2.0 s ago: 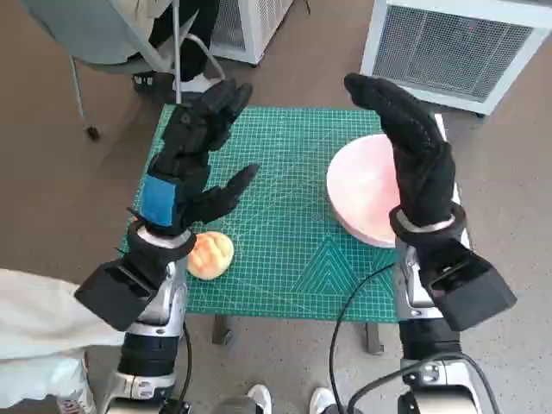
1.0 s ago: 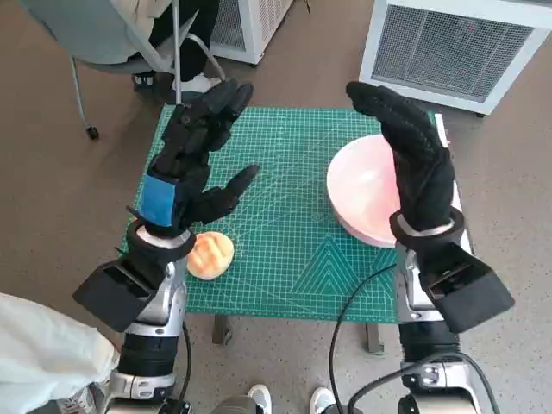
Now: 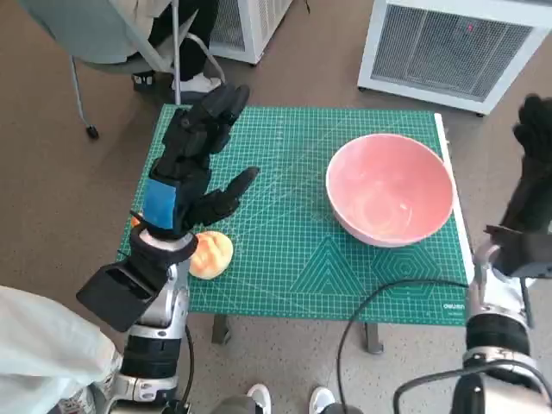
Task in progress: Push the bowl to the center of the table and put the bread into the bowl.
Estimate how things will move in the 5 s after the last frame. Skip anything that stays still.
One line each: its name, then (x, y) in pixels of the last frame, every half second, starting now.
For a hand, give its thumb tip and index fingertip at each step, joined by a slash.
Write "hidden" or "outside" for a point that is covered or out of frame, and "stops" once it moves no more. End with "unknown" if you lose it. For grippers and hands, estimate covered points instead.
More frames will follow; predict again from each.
pink bowl: (390, 191) (390, 191) (390, 191) (371, 190) (347, 189) (330, 191) (321, 192) stops
hand on the left: (256, 169)/(247, 88) (257, 170)/(246, 89) (256, 170)/(245, 89) (253, 170)/(242, 89) (247, 172)/(235, 91) (238, 175)/(226, 92) (223, 177)/(211, 93) (161, 171)/(148, 90) (130, 185)/(122, 110) (142, 211)/(143, 147) (152, 219)/(158, 160)
hand on the right: (550, 142)/(533, 98) (550, 161)/(517, 141) (514, 166)/(480, 156) (486, 161)/(451, 152) (462, 146)/(428, 140) (440, 135)/(407, 132) (427, 128)/(396, 127) (448, 110)/(397, 90) (462, 133)/(370, 66) (453, 173)/(346, 102) (451, 187)/(338, 111)

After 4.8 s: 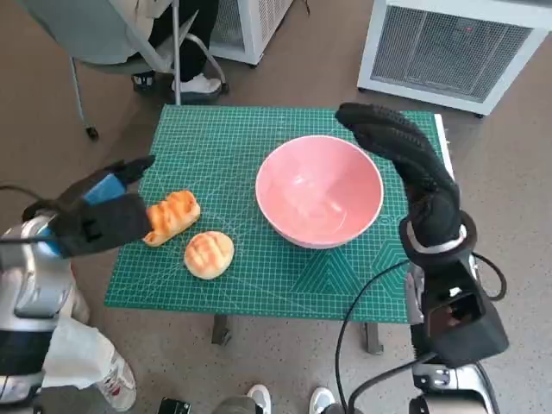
oblong striped bread: (167, 217) (167, 217) (167, 217) (167, 217) (168, 217) (174, 196) (201, 135) (270, 107) (307, 136) (315, 167) (318, 194)
hand on the left: (148, 216)/(154, 159) (158, 223)/(166, 163) (162, 226)/(171, 169) (166, 228)/(177, 175) (170, 230)/(183, 181) (179, 210)/(190, 166) (210, 158)/(221, 102) (273, 137)/(299, 74) (303, 162)/(338, 108) (302, 183)/(342, 129) (290, 201)/(334, 138)
hand on the right: (452, 186)/(340, 110) (448, 189)/(336, 113) (447, 188)/(335, 113) (445, 188)/(335, 112) (443, 187)/(335, 112) (445, 187)/(337, 111) (448, 187)/(339, 112) (450, 187)/(343, 111) (456, 185)/(350, 110) (463, 186)/(358, 109) (468, 188)/(364, 109)

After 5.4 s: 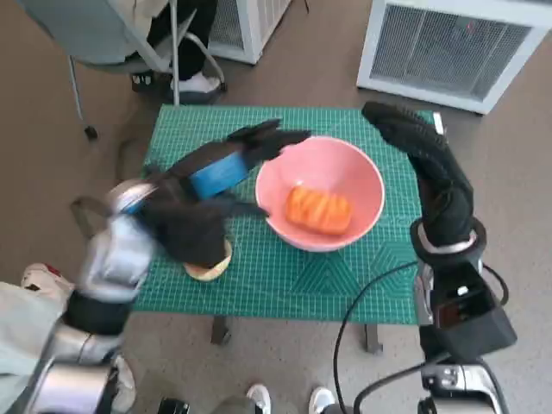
round bread bun: (210, 255) (210, 255) (210, 255) (210, 255) (210, 255) (210, 255) (211, 251) (229, 230) (271, 193) (304, 169) (301, 196)
hand on the left: (267, 213)/(310, 135) (232, 239)/(268, 161) (206, 262)/(239, 189) (206, 267)/(238, 204) (206, 270)/(235, 219) (205, 271)/(234, 232) (203, 267)/(236, 231) (217, 247)/(255, 209) (260, 214)/(298, 172) (295, 190)/(333, 141) (298, 200)/(336, 134)

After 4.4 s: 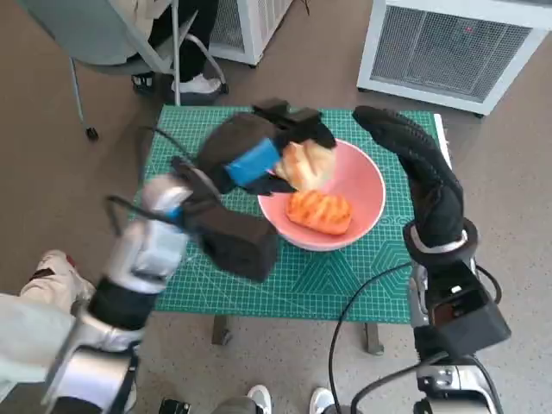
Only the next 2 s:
round bread bun: (304, 164) (302, 191) (300, 212) stops
hand on the left: (295, 188)/(333, 142) (297, 198)/(336, 135) (298, 199)/(331, 120) (294, 167)/(297, 76) (291, 141)/(269, 40)
hand on the right: (459, 188)/(356, 112) (463, 189)/(362, 111) (468, 186)/(369, 106) (476, 169)/(380, 84) (482, 155)/(389, 66)

